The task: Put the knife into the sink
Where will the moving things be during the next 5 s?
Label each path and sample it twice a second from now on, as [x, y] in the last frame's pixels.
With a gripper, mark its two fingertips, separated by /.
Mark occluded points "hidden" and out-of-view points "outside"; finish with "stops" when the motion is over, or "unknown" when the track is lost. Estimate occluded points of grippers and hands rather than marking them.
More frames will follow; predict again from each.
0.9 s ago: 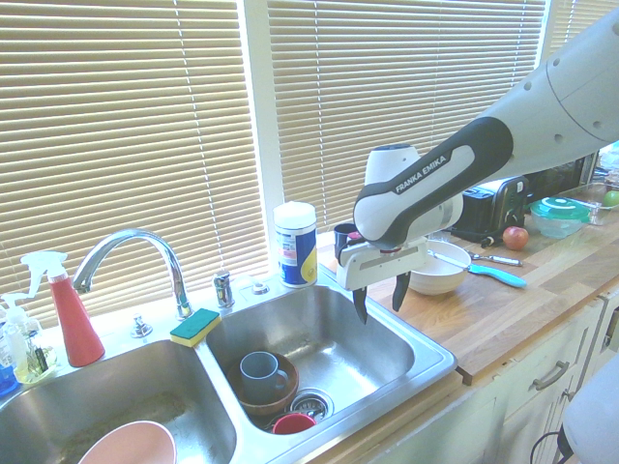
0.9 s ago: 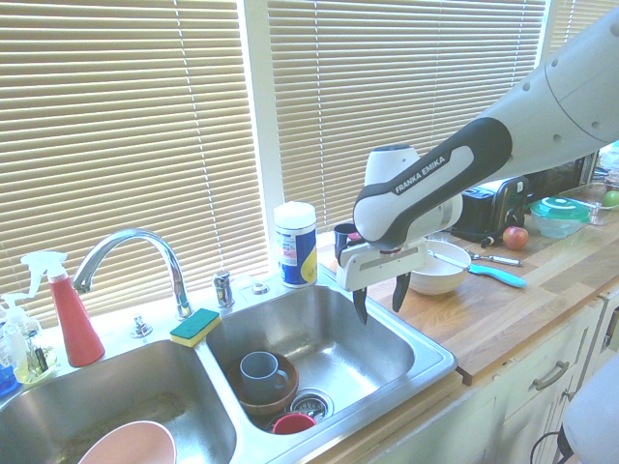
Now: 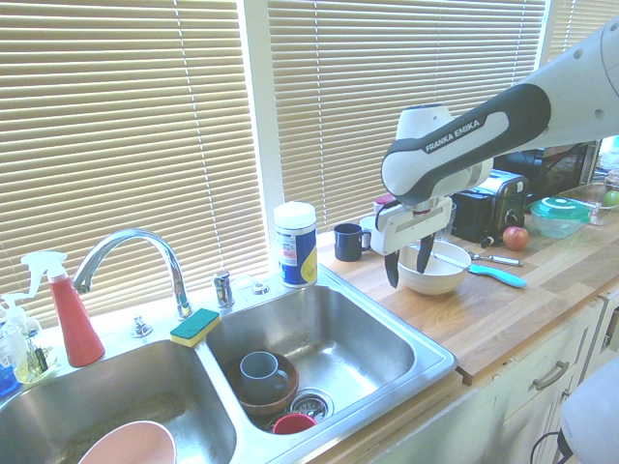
silver table knife: [434, 254] [434, 254] [434, 254] [434, 254] [434, 254] [432, 253] [397, 254] [360, 254] [336, 289] [327, 334] [319, 366]
white gripper with black fingers: [395, 287]/[421, 273] [441, 266]/[460, 251] [445, 266]/[463, 252] [443, 269]/[460, 256] [451, 270]/[459, 261] [451, 269]/[457, 263] [414, 272]/[421, 266] [374, 275]/[382, 270] [346, 312]/[355, 306] [336, 354]/[345, 349] [325, 384]/[334, 379]

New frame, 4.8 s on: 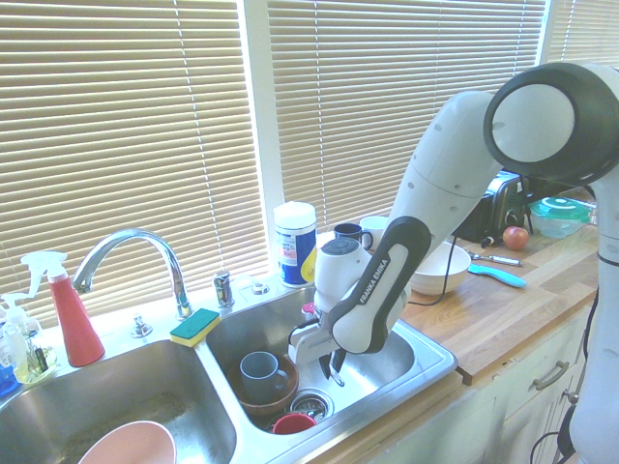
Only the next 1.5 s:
silver table knife: [321, 361] [316, 375] [311, 383] [313, 391]
white gripper with black fingers: [328, 379]/[337, 373] [322, 393]/[329, 387] [317, 399]/[325, 393] [313, 390]/[324, 386]

